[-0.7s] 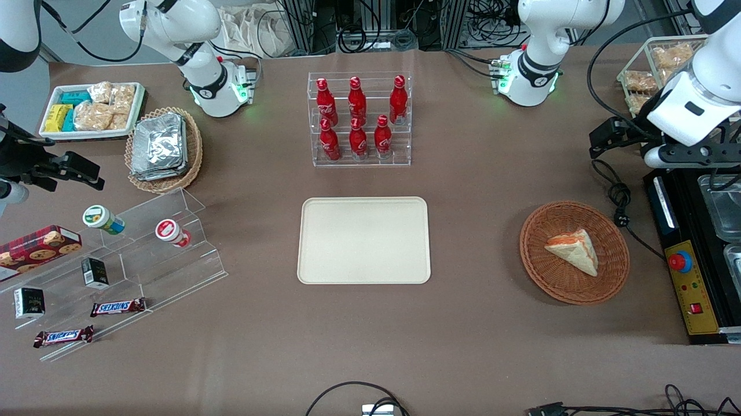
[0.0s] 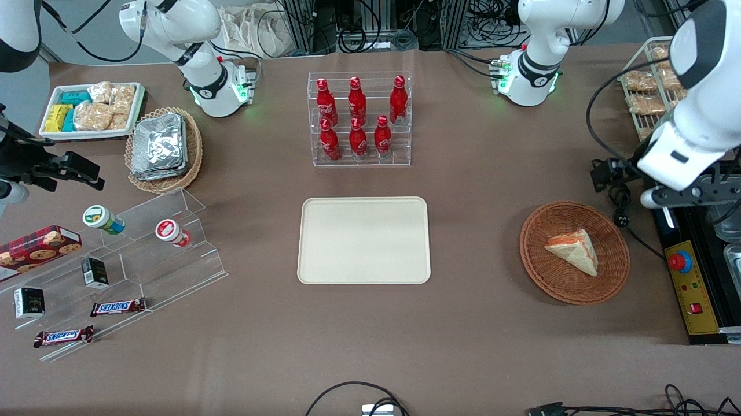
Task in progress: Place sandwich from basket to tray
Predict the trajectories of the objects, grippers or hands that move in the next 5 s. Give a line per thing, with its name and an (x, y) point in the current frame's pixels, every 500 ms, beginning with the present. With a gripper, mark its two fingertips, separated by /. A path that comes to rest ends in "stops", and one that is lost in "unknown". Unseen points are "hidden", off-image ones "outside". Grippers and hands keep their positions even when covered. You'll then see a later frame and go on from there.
triangular sandwich: (575, 251) (575, 251) (575, 251) (575, 251) (575, 251) (576, 253) (563, 247) (502, 235) (440, 246) (414, 255) (408, 255)
gripper: (599, 187)/(645, 183) (595, 245)/(622, 222) (579, 255)/(598, 231) (570, 259)/(588, 235) (568, 254)/(578, 240) (572, 249)/(577, 245) (571, 240)/(577, 238) (500, 214)/(508, 214) (434, 228)/(441, 227) (410, 244)/(416, 244) (406, 246)/(412, 246)

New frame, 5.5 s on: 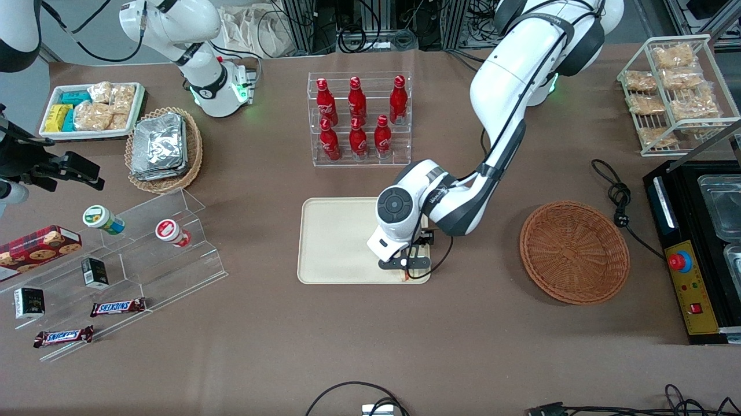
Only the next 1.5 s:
gripper: (397, 246)/(422, 245) (414, 250)/(450, 250) (529, 232)/(573, 231) (598, 188)/(644, 186)

